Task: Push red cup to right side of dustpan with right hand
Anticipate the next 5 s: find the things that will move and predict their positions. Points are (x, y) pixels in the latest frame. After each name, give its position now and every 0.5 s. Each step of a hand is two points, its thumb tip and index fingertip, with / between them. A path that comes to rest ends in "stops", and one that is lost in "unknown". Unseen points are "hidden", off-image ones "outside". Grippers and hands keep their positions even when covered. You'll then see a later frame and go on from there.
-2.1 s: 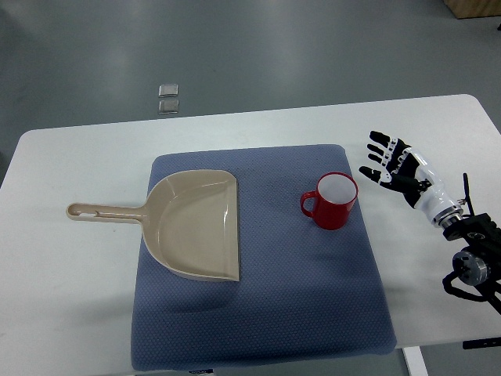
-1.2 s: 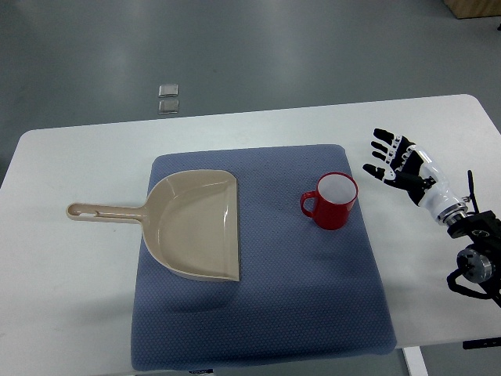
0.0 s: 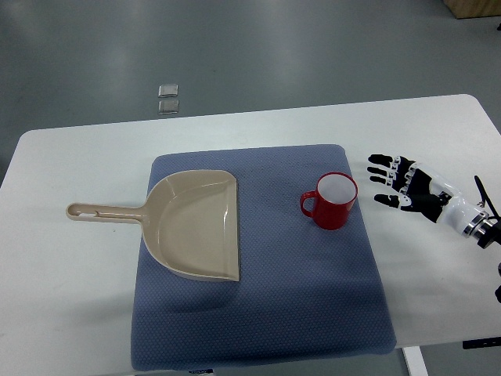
red cup: (332, 201) (332, 201) (332, 201) (332, 201) (332, 201) (332, 201) (332, 201) (332, 201) (329, 203) (324, 204) (311, 204)
black and white robot hand: (376, 197)/(369, 158) (365, 198)/(358, 158) (354, 200)/(346, 158) (343, 203)/(336, 161) (338, 207)/(330, 163) (333, 208)/(326, 164) (326, 209)/(320, 166) (322, 211)/(317, 167) (317, 216)/(312, 173) (313, 211)/(307, 172) (300, 212)/(294, 173)

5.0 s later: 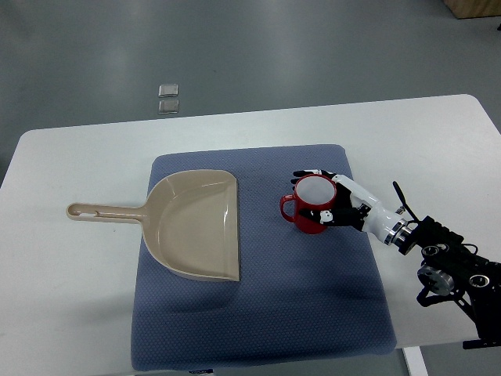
red cup: (311, 204) (289, 209) (268, 214) (248, 218) stops
black and white robot hand: (300, 211)/(294, 173) (277, 217)/(272, 178) (256, 224)/(250, 184) (236, 230)/(230, 189) (234, 234)/(228, 188) (241, 234)/(235, 186) (250, 233)/(243, 185) (261, 232)/(253, 184) (278, 223)/(271, 177) (311, 194)/(312, 151) (343, 168)/(353, 130)

